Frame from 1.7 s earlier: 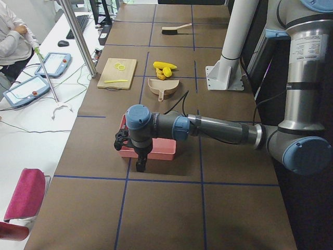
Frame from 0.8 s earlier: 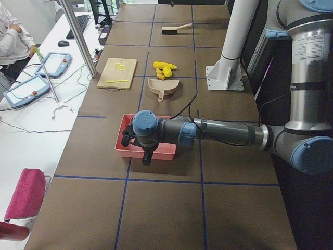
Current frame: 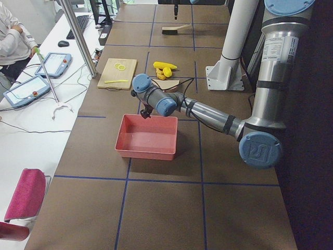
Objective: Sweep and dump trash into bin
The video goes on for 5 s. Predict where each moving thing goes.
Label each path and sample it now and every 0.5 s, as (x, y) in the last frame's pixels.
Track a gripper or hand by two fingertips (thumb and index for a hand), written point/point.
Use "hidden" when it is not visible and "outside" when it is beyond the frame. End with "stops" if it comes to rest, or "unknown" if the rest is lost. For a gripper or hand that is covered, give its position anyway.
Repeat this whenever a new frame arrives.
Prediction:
beige hand brush with black bristles: (174, 29) (174, 29) (174, 30) (173, 31) (172, 33) (171, 34) (170, 35) (170, 37) (169, 38) (169, 41) (169, 47)
hand on the left: (19, 26)/(23, 30) (21, 25)/(24, 29) (21, 24)/(25, 28) (21, 25)/(25, 29) (21, 25)/(24, 30) (20, 26)/(24, 31) (19, 28)/(23, 32) (21, 28)/(24, 32) (22, 29)/(26, 32) (30, 31)/(34, 34) (49, 36)/(54, 38)
hand on the right: (33, 51)/(30, 56) (32, 51)/(30, 57) (32, 51)/(30, 57) (32, 51)/(30, 57) (33, 51)/(30, 56) (33, 51)/(30, 56) (32, 51)/(30, 57) (32, 51)/(29, 57) (31, 52)/(29, 58) (35, 47)/(33, 52) (44, 34)/(45, 37)
robot's left gripper: (150, 117)/(161, 106) (155, 100)/(165, 91) (153, 100)/(164, 92) (155, 95)/(166, 88) (155, 90)/(168, 89) (153, 92)/(166, 93) (155, 92)/(168, 94) (158, 93)/(170, 96) (157, 96)/(168, 99) (158, 98)/(164, 99) (158, 98)/(162, 99)
robot's right gripper: (176, 19)/(176, 15) (181, 25)/(180, 21) (184, 29)/(183, 24) (185, 29)/(184, 26) (184, 30)/(184, 29) (183, 33)/(182, 32) (182, 34)/(182, 33) (182, 34)/(182, 33) (181, 34)/(181, 33) (180, 42)/(180, 41) (180, 48)/(181, 47)

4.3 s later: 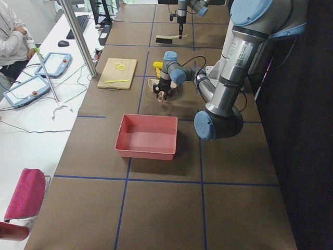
beige hand brush with black bristles: (169, 39) (169, 45) (169, 50) hidden hidden hidden hidden (172, 61) (172, 62) (172, 62) (171, 58)
beige dustpan: (163, 87) (162, 87) (162, 87) (162, 85) (162, 84) (163, 82) (164, 79) (164, 75) stops
hand on the left: (22, 29)/(27, 32) (42, 34)/(46, 37) (61, 39)/(66, 41) (65, 40)/(70, 42) stops
hand on the right: (31, 52)/(29, 58) (40, 39)/(41, 43) (49, 26)/(52, 27) (59, 23)/(63, 23) (68, 22)/(72, 22) (78, 22)/(82, 21) (80, 22)/(85, 20) (80, 21)/(84, 20) (79, 21)/(83, 20) (77, 21)/(81, 20) (76, 21)/(80, 20)
robot's left gripper: (157, 97)/(166, 99) (158, 98)/(162, 99) (157, 98)/(162, 99) (157, 97)/(161, 98) (157, 95)/(161, 96) (158, 92)/(162, 93) (160, 89)/(165, 90) (162, 86)/(166, 87) (163, 85)/(167, 86) stops
robot's right gripper: (181, 38)/(181, 37) (180, 46)/(180, 45) (181, 51)/(181, 50) (184, 55)/(184, 53) (188, 58)/(188, 56) (190, 60)/(190, 59) (187, 61)/(187, 59) (186, 62)/(186, 60) (187, 62)/(187, 61) (188, 62)/(188, 61) (186, 59)/(187, 58)

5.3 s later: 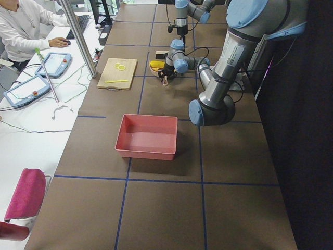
beige hand brush with black bristles: (169, 55) (167, 43) (165, 31) (163, 21) (164, 20) (164, 18) (164, 18) (165, 18) (165, 18) (167, 17) (169, 17)
beige dustpan: (164, 72) (157, 76) (150, 79) (142, 87) (134, 107) (130, 125) (134, 138) (137, 145) (136, 142) (143, 124) (150, 106)
yellow toy corn cob: (162, 65) (155, 68) (147, 71) (140, 78) (132, 98) (126, 113) hidden hidden (147, 127) stops
yellow lumpy toy potato: hidden hidden hidden hidden hidden (141, 123) (145, 134) (148, 141) (151, 141) (149, 142) (146, 144)
tan toy ginger root: (158, 69) (151, 73) (145, 77) (139, 80) hidden hidden hidden (153, 131) (166, 134) stops
robot's left gripper: (162, 81)/(166, 82) (158, 78)/(162, 79) (152, 84)/(156, 84) (141, 102)/(147, 102) (125, 128)/(131, 129) (116, 141)/(122, 143) (113, 155)/(120, 158) (113, 157)/(119, 161) (112, 154)/(118, 158) (120, 125)/(127, 127) (139, 103)/(145, 104)
robot's right gripper: (184, 52)/(184, 51) (180, 36)/(181, 35) (175, 27)/(176, 26) (175, 21)/(176, 20) (176, 18)/(176, 17) (176, 18)/(176, 17) (176, 18)/(176, 17) (176, 18)/(176, 17) (176, 18)/(177, 17) (179, 17)/(179, 16) (182, 15)/(181, 14)

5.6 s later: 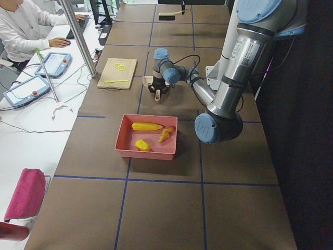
beige hand brush with black bristles: (171, 16) (171, 16) (171, 16) (171, 17) (172, 18) (172, 20) (173, 24) (174, 27) stops
hand on the left: (65, 40)/(70, 42) (65, 40)/(70, 42) (65, 40)/(70, 42) (65, 40)/(70, 42) (65, 40)/(70, 42) (65, 40)/(70, 42) (64, 40)/(70, 42) (64, 40)/(69, 42) (52, 31)/(56, 32) (37, 19)/(40, 18) (22, 8)/(23, 5)
hand on the right: (81, 19)/(85, 17) (81, 19)/(85, 18) (81, 19)/(85, 18) (81, 20)/(85, 18) (81, 20)/(85, 18) (79, 20)/(83, 19) (76, 20)/(80, 19) (74, 21)/(78, 19) outside outside outside
robot's left gripper: (156, 97)/(160, 97) (159, 95)/(164, 95) (159, 95)/(163, 96) (159, 95)/(163, 96) (153, 91)/(163, 94) (137, 102)/(151, 102) (134, 116)/(149, 113) (134, 118)/(149, 114) (133, 118)/(149, 114) (133, 118)/(148, 115) (128, 129)/(144, 124)
robot's right gripper: (183, 14)/(183, 12) (183, 14)/(183, 13) (183, 14)/(183, 13) (183, 14)/(183, 13) (183, 15)/(183, 14) (183, 17)/(183, 16) (184, 21)/(184, 20) (186, 24)/(185, 22) (186, 25)/(185, 23) (186, 25)/(185, 22) (181, 18)/(180, 14)

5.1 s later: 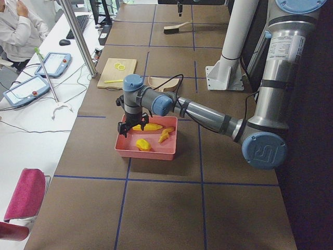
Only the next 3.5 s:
hand on the left: (18, 5)/(18, 1) outside outside outside (32, 48)/(36, 52) (35, 49)/(39, 53) stops
robot's left gripper: (126, 137)/(142, 131) (125, 169)/(137, 154) (131, 166)/(136, 148) (135, 169)/(140, 151) (137, 168)/(143, 150) (138, 169)/(145, 151) (142, 170)/(148, 153) (145, 173)/(151, 155)
robot's right gripper: (180, 16)/(179, 12) (180, 7)/(178, 4) (179, 3)/outside stops

